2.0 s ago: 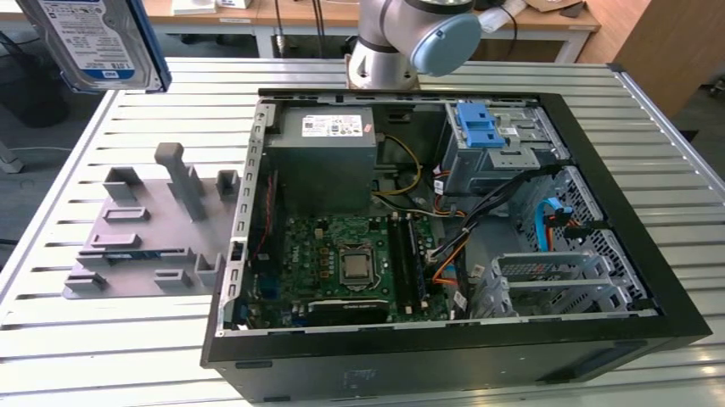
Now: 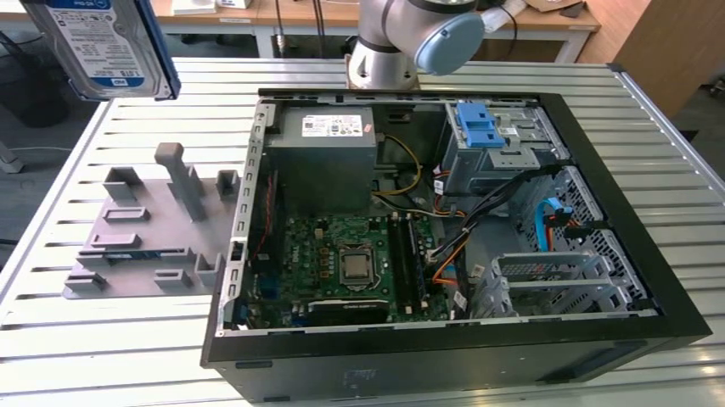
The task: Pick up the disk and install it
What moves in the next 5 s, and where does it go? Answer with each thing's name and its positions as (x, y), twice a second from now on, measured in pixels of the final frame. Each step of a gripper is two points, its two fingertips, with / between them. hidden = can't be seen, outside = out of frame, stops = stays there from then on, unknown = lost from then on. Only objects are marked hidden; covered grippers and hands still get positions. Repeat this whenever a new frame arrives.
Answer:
hard disk in blue caddy: (100, 33) (106, 34) (113, 35) (119, 36) (125, 37) (130, 39) (136, 40) (140, 42) (145, 43) (149, 44) (154, 46)
black robot gripper: (37, 2)/(45, 0) (44, 3)/(51, 0) (51, 4)/(58, 1) (57, 5)/(64, 2) (63, 7)/(70, 2) (69, 8)/(76, 3) (75, 10)/(81, 4) (80, 11)/(87, 5) (85, 12)/(92, 6) (91, 14)/(98, 7) (96, 16)/(103, 9)

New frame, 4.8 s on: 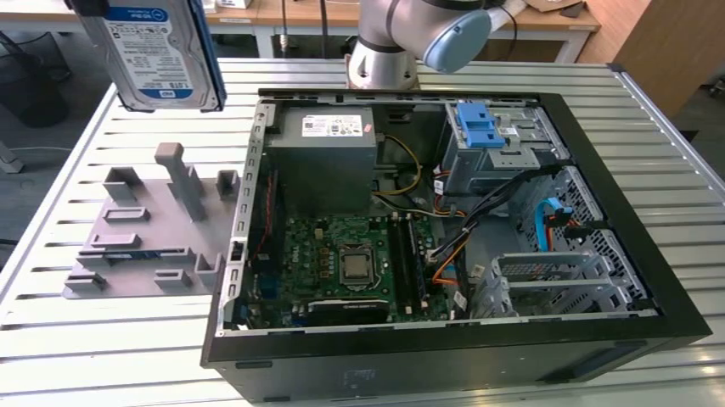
hard disk in blue caddy: (152, 45) (156, 48) (160, 48) (165, 51) (171, 53) (176, 55) (181, 57) (186, 58) (191, 60) (197, 62) (202, 64)
black robot gripper: (94, 15)/(101, 8) (99, 17)/(106, 10) (103, 18)/(110, 11) (109, 20)/(116, 14) (114, 23)/(121, 16) (120, 25)/(126, 18) (126, 26)/(131, 19) (131, 28)/(136, 21) (136, 29)/(142, 23) (142, 32)/(148, 25) (148, 34)/(154, 28)

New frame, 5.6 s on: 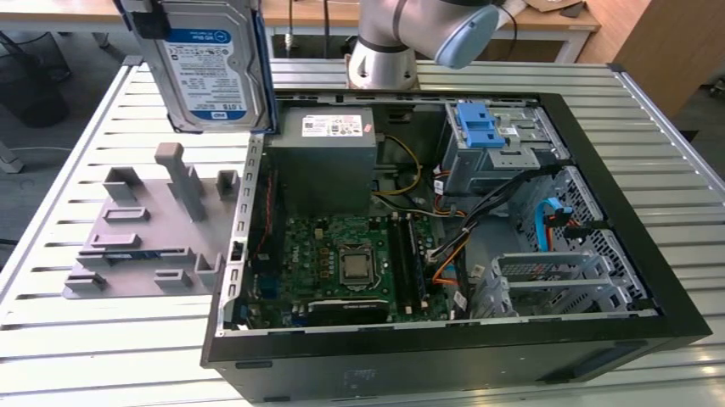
hard disk in blue caddy: (208, 67) (213, 69) (218, 72) (223, 75) (229, 77) (236, 79) (243, 82) (251, 84) (258, 86) (267, 88) (275, 89)
black robot gripper: (155, 37)/(161, 31) (160, 40)/(165, 33) (165, 42)/(171, 36) (172, 45)/(177, 38) (178, 48)/(183, 40) (185, 51)/(190, 43) (193, 53)/(197, 45) (201, 55)/(205, 48) (210, 58)/(213, 50) (219, 60)/(222, 52) (228, 62)/(231, 54)

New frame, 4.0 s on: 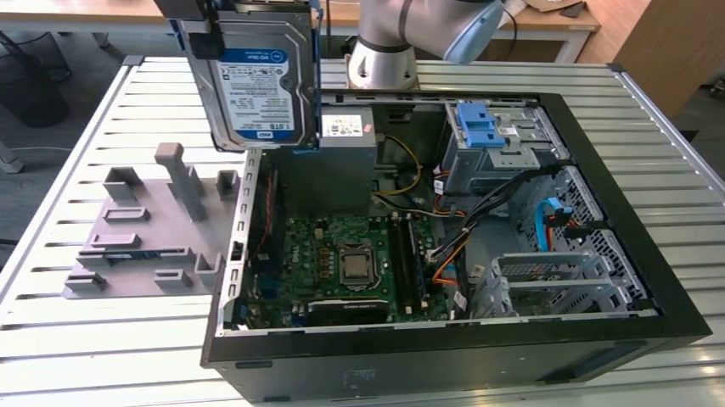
hard disk in blue caddy: (258, 86) (267, 88) (275, 89) (283, 91) (292, 91) (302, 92) (313, 92) (323, 92) (332, 92) (342, 92) (352, 92)
black robot gripper: (210, 58)/(213, 50) (219, 60)/(222, 52) (228, 62)/(231, 54) (237, 64)/(241, 56) (247, 65)/(250, 57) (257, 66)/(261, 58) (270, 66)/(272, 58) (281, 66)/(283, 58) (292, 67)/(294, 59) (302, 67)/(304, 59) (314, 67)/(315, 59)

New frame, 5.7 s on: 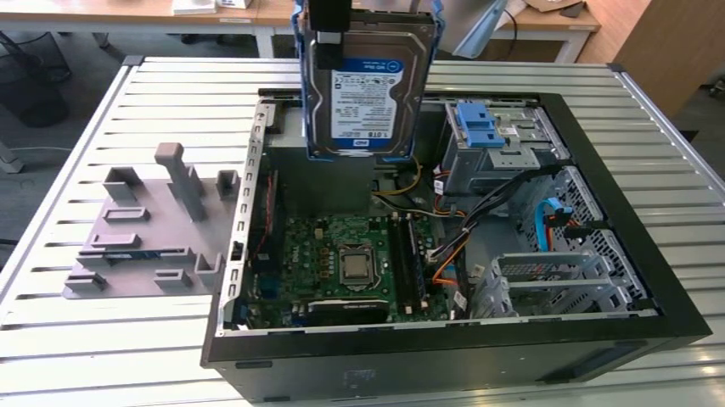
hard disk in blue caddy: (366, 92) (375, 92) (384, 93) (392, 93) (397, 93) (400, 93) stops
black robot gripper: (328, 68)/(330, 60) (339, 68)/(340, 60) (349, 68)/(349, 60) (358, 68)/(358, 60) (363, 68)/(363, 60) (367, 68)/(367, 60) (370, 68)/(370, 60) stops

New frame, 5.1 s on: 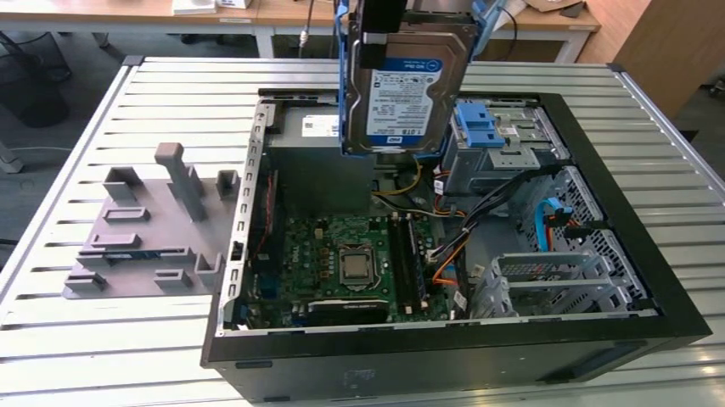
hard disk in blue caddy: (404, 90) (405, 97) (406, 101) (408, 103) (413, 105) (416, 108) (418, 114) (421, 119) (432, 121) (441, 123) (445, 125)
black robot gripper: (373, 67)/(373, 59) (373, 74)/(373, 66) (373, 78)/(373, 70) (375, 80)/(375, 73) (381, 81)/(381, 73) (385, 85)/(384, 77) (386, 91)/(384, 83) (388, 97)/(387, 87) (399, 99)/(398, 90) (409, 100)/(408, 91) (413, 103)/(412, 94)

